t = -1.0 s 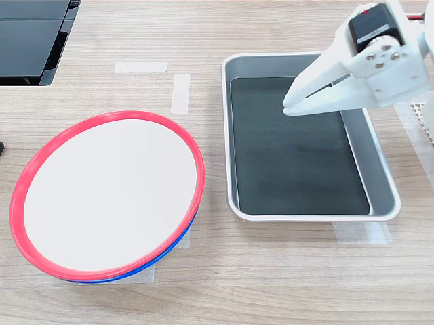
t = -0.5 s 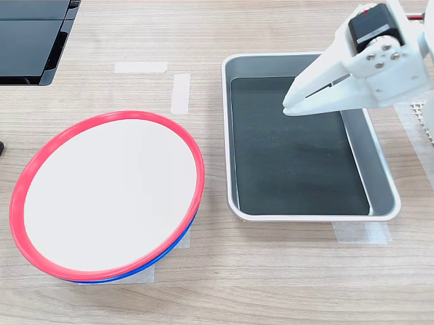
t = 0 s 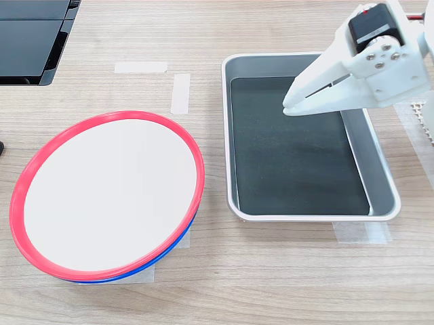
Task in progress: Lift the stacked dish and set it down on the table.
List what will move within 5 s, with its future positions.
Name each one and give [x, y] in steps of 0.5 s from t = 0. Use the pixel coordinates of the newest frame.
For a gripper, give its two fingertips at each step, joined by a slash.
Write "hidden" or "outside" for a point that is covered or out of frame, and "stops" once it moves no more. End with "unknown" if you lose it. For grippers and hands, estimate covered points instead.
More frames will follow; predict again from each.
red-rimmed white dish: [107, 196] [107, 196] [107, 196] [107, 196] [107, 196] [102, 193] [95, 190] [97, 181] [110, 136] [123, 91] [132, 56]
gripper: [288, 74]/[289, 75] [288, 74]/[289, 75] [289, 82]/[289, 82] [248, 93]/[258, 97] [197, 129]/[213, 130] [177, 164]/[194, 162] [166, 175]/[180, 173] [161, 154]/[161, 154] [151, 33]/[152, 33] [164, 38]/[164, 38] [178, 62]/[178, 62]

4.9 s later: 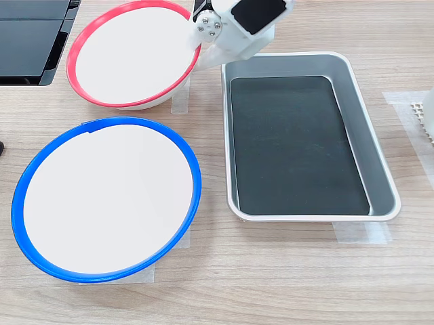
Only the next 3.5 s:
red-rimmed white dish: [134, 56] [126, 59] [124, 64] [128, 66] stops
gripper: [179, 61]/[180, 61] [170, 66]/[171, 66] [174, 69]/[183, 74] [208, 50]/[217, 53] [242, 18]/[242, 19] [279, 54]/[279, 54] [288, 68]/[288, 68] [288, 68]/[288, 68]

